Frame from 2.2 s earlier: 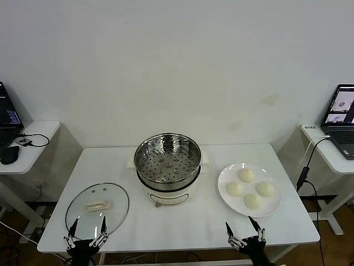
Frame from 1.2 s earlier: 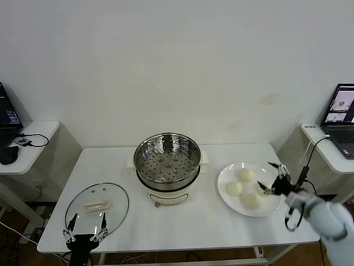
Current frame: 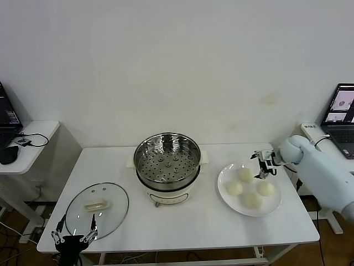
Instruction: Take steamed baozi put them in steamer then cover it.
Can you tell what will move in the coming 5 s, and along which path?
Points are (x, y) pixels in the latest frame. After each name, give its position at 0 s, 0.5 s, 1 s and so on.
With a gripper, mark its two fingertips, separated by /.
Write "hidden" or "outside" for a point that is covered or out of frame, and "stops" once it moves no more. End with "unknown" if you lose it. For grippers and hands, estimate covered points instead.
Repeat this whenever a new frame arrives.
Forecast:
white steamed baozi: (246, 175) (246, 175) (246, 175) (246, 174) (238, 154) (223, 138) (185, 133) (169, 141) (165, 149) stops
robot's left gripper: (65, 215)/(93, 214) (64, 216)/(92, 215) (65, 216)/(93, 215) (64, 216)/(92, 215) (65, 215)/(93, 214) (65, 211)/(93, 210) (63, 209)/(91, 207) (61, 210)/(88, 207) (62, 211)/(89, 208) (62, 210)/(90, 208) (62, 207)/(90, 205)
robot's right gripper: (251, 161)/(254, 178) (248, 166)/(251, 182) (245, 168)/(248, 183) (247, 170)/(250, 183) (246, 157)/(248, 170) (220, 125)/(223, 140) (177, 125)/(185, 139) (162, 138)/(173, 149) (159, 147)/(172, 155) (160, 144)/(176, 153) (170, 127)/(183, 142)

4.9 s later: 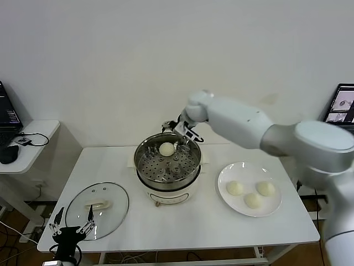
white steamed baozi: (235, 188) (235, 188) (235, 188) (235, 188) (234, 188) (234, 188) (234, 185) (229, 165) (202, 144) (163, 145) (150, 156)
robot's left gripper: (62, 208)/(90, 206) (59, 203)/(87, 201) (59, 202)/(87, 200) (58, 205)/(86, 204) (60, 206)/(87, 204) (59, 207)/(87, 206) (58, 207)/(86, 205) (60, 204)/(87, 202) (60, 201)/(88, 200) (57, 200)/(85, 199) (57, 201)/(85, 199)
robot's right gripper: (165, 132)/(180, 145) (207, 127)/(215, 146) (238, 158)/(244, 179) (241, 175)/(247, 194) (237, 180)/(242, 198) (234, 180)/(239, 197) (235, 181)/(238, 193) (232, 161)/(235, 174) (202, 131)/(204, 146) (164, 139)/(165, 154) (152, 151)/(153, 165)

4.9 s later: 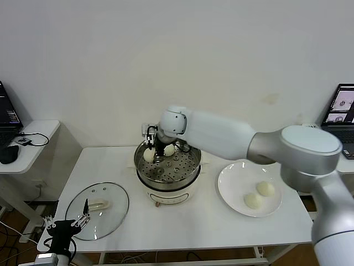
white steamed baozi: (253, 201) (253, 201) (253, 201) (253, 201) (253, 201) (253, 201) (253, 201) (252, 196) (250, 185) (247, 175) (217, 137)
robot's left gripper: (57, 201)/(85, 199) (57, 200)/(86, 199) (58, 199)/(87, 197) (62, 198)/(90, 197) (64, 202)/(92, 201) (64, 205)/(91, 205) (62, 207)/(89, 206) (61, 207)/(89, 206) (61, 208)/(89, 207) (61, 206)/(89, 205) (58, 204)/(86, 203)
robot's right gripper: (153, 149)/(154, 164) (152, 153)/(152, 168) (156, 145)/(158, 164) (201, 137)/(207, 156) (245, 162)/(254, 182) (257, 185)/(265, 206) (255, 191)/(261, 210) (251, 193)/(257, 210) (254, 195)/(257, 208) (247, 172)/(251, 185) (218, 132)/(221, 146)

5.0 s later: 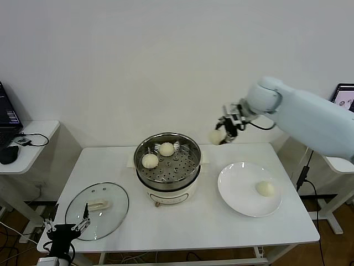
white steamed baozi: (217, 137) (179, 152) (166, 166) (164, 173) stops
white steamed baozi: (265, 189) (265, 189) (265, 189) (265, 189) (265, 189) (265, 189) (265, 189) (265, 189) (265, 189) (265, 188) (263, 176)
robot's left gripper: (58, 204)/(86, 203) (52, 204)/(81, 202) (50, 204)/(80, 202) (51, 204)/(80, 202) (50, 204)/(80, 202) (52, 202)/(81, 200) (55, 203)/(84, 202) (54, 205)/(82, 204) stops
robot's right gripper: (218, 132)/(221, 146) (177, 146)/(185, 159) (161, 163)/(173, 173) (157, 170)/(171, 179) (158, 156)/(174, 169) (202, 142)/(212, 161) (248, 160)/(255, 180) (265, 175)/(270, 194) (266, 178)/(270, 197) (265, 183)/(267, 196) (265, 177)/(267, 190)

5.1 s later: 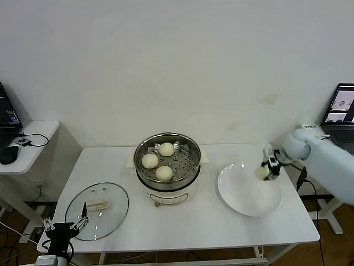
white steamed baozi: (263, 173) (234, 141) (196, 139) (180, 153) (181, 159) stops
robot's left gripper: (54, 204)/(83, 203) (56, 201)/(85, 200) (57, 201)/(85, 199) (56, 201)/(84, 199) (56, 200)/(85, 199) (56, 199)/(84, 198) (57, 200)/(85, 198) (59, 199)/(87, 199) (61, 191)/(82, 201) (78, 197)/(87, 210) (89, 197)/(96, 211)
robot's right gripper: (263, 171)/(266, 183) (238, 134)/(240, 148) (195, 131)/(196, 145) (181, 148)/(180, 161) (183, 154)/(182, 167) (184, 146)/(183, 165) (193, 136)/(188, 156) (217, 132)/(200, 147) (286, 161)/(261, 166) (314, 183)/(286, 184) (319, 194)/(290, 194)

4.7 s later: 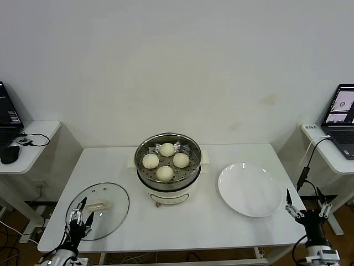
glass lid with cream handle: (97, 211) (97, 211) (97, 211) (97, 211) (95, 209) (86, 197) (105, 183) (124, 168) (141, 159) (157, 158) (167, 159)
robot's left gripper: (83, 197)/(91, 211) (90, 195)/(97, 209) (89, 187)/(96, 201) (90, 186)/(96, 196) (90, 190)/(91, 192) (83, 183)/(84, 184) (73, 156)/(74, 158) (102, 142)/(103, 144) (134, 136)/(135, 137) (148, 131)/(149, 133) (163, 134)/(164, 136)
robot's right gripper: (317, 187)/(289, 188) (318, 196)/(289, 197) (315, 202)/(287, 202) (311, 204)/(284, 205) (308, 203)/(281, 205) (307, 203)/(280, 205) (303, 203)/(276, 206) (296, 207)/(270, 210) (288, 208)/(262, 211) (282, 210)/(258, 214) (280, 212)/(256, 216)

